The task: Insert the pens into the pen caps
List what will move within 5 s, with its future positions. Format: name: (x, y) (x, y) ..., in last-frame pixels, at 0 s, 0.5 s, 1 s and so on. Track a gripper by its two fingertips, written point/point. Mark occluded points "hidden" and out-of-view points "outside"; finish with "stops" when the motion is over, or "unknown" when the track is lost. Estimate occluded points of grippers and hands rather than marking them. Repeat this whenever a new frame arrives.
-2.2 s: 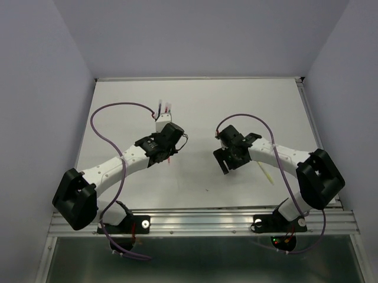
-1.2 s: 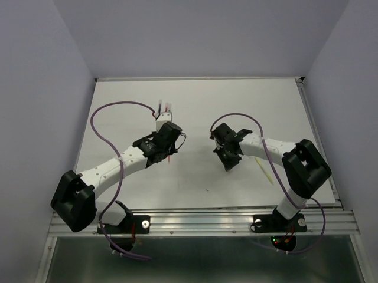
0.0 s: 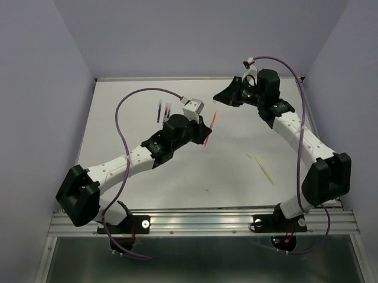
orange pen: (210, 129) (210, 124) (209, 123) (209, 123) (208, 122) (208, 120) stops
robot's left gripper: (210, 129)/(210, 129) (209, 125)/(209, 125) (208, 124)/(208, 124) (208, 124)/(208, 124) (208, 123)/(208, 123) (207, 121)/(207, 121) stops

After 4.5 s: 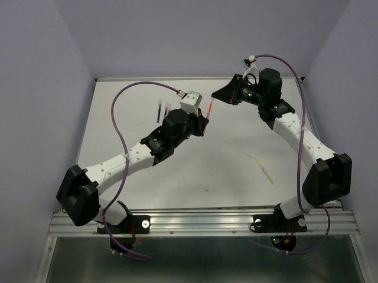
orange pen: (208, 119) (208, 118) (207, 117) (207, 117) (206, 117) (206, 116) (206, 114) (202, 108) (198, 105) (201, 107) (200, 113)
clear pinkish pen cap: (212, 99) (211, 98) (211, 98) (210, 98) (209, 99) (209, 100) (209, 99) (205, 93) (202, 90) (206, 93) (205, 97)
robot's left gripper: (207, 119)/(207, 119) (207, 118)/(207, 118) (206, 118)/(206, 118) (206, 119)/(206, 119) (205, 119)/(205, 119) (204, 117)/(204, 117) (205, 113)/(205, 113) (201, 105)/(201, 105) (198, 102)/(198, 102) (203, 104)/(203, 104) (200, 115)/(200, 115)
robot's right gripper: (211, 95)/(212, 95) (209, 94)/(210, 94) (210, 93)/(211, 93) (209, 94)/(210, 94) (208, 96)/(209, 96) (207, 96)/(208, 96) (208, 96)/(208, 96) (204, 90)/(205, 90) (200, 87)/(201, 87) (194, 91)/(201, 90) (202, 72)/(216, 73)

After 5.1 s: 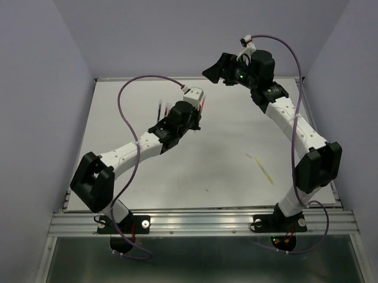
orange pen: (200, 114) (186, 115) (174, 118) (172, 120) (174, 120) stops
yellow pen: (265, 170) (265, 170) (265, 170) (265, 170) (265, 170) (265, 170) (265, 170) (264, 171) (263, 168) (265, 161) (277, 151)
robot's left gripper: (199, 115)/(199, 115) (186, 114)/(186, 114) (173, 118)/(173, 118) (169, 119)/(173, 119) (168, 120)/(175, 121) (181, 106)/(197, 108) (184, 111)/(202, 115) (187, 112)/(204, 115) (188, 102)/(205, 106) (205, 115)/(223, 117) (228, 142)/(247, 138)
robot's right gripper: (204, 71)/(218, 72) (228, 78)/(244, 83) (234, 81)/(250, 85) (233, 81)/(249, 86) (232, 89)/(248, 94) (255, 128)/(274, 135) (253, 161)/(273, 167) (255, 166)/(264, 169) (259, 168)/(260, 168) (270, 139)/(272, 140) (295, 128)/(296, 129)

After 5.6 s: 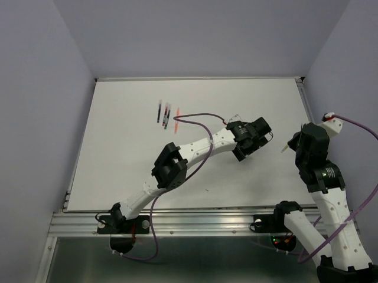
yellow pen: (292, 139) (292, 140) (291, 140) (291, 142) (290, 142) (289, 143) (286, 142) (258, 141) (234, 140) (234, 131) (234, 130)
clear pen cap: (249, 156) (249, 156) hidden hidden hidden hidden hidden hidden (230, 94) (237, 105) (235, 103)
robot's left gripper: (244, 156)/(260, 146) (243, 158)/(255, 150) (244, 159)/(253, 153) (242, 157)/(247, 154) (245, 157)/(249, 154) (246, 157)/(247, 156) (233, 142)/(235, 142) (214, 85)/(216, 85) (229, 93)/(231, 94) (235, 105)/(237, 105) (234, 104)/(236, 105)
robot's right gripper: (298, 133)/(300, 134) (297, 134)/(298, 135) (296, 135)/(297, 136) (296, 136)/(298, 138) (296, 137)/(298, 138) (298, 139)/(300, 140) (287, 137)/(289, 138) (245, 133)/(246, 132) (232, 139)/(232, 138) (232, 129)/(233, 128) (233, 125)/(234, 124)

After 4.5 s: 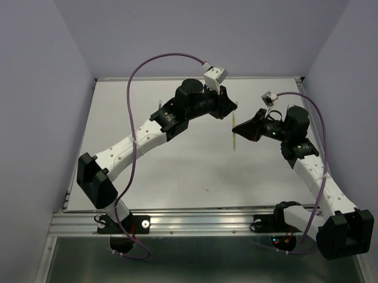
yellow pen: (234, 131) (234, 130) (234, 129) (233, 129) (233, 126) (233, 125) (233, 125) (232, 125) (232, 125) (232, 123) (233, 116)
clear pen cap: (237, 105) (235, 103) (234, 101) (235, 100) (236, 100) (235, 100) (234, 99) (233, 98) (234, 99) (234, 101) (235, 97)
robot's left gripper: (235, 105)/(237, 105) (234, 104)/(236, 105) (232, 101)/(234, 101) (234, 100)/(236, 101) (234, 100)/(236, 101) (233, 98)/(234, 99) (233, 99)/(234, 100) (232, 98)/(233, 98) (232, 98)/(234, 99) (233, 101)/(235, 101) (234, 97)/(235, 98)
robot's right gripper: (232, 129)/(233, 128) (233, 125)/(234, 124) (232, 127)/(233, 126) (231, 127)/(232, 126) (232, 123)/(232, 123) (231, 123)/(232, 122) (231, 123)/(232, 122) (230, 124)/(231, 123) (230, 123)/(231, 122) (230, 121)/(231, 121) (232, 112)/(233, 111)

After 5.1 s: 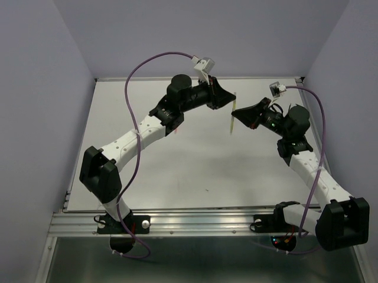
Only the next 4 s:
yellow pen: (233, 115) (231, 116) (234, 106) (237, 97) (220, 101) (187, 114) (173, 119) stops
clear pen cap: (235, 96) (233, 97) (239, 88) (242, 80) (224, 85) (189, 101) (175, 107) stops
robot's left gripper: (234, 96)/(235, 97) (233, 98)/(234, 99) (229, 121)/(229, 121) (223, 124)/(223, 124) (155, 103)/(175, 97) (133, 115)/(151, 107) (134, 115)/(153, 107) (136, 115)/(154, 107) (138, 113)/(156, 105)
robot's right gripper: (233, 110)/(233, 109) (231, 110)/(231, 110) (234, 104)/(235, 103) (237, 94)/(238, 93) (222, 101)/(223, 101) (180, 115)/(181, 116) (175, 115)/(178, 116) (173, 115)/(180, 117) (209, 94)/(225, 100)

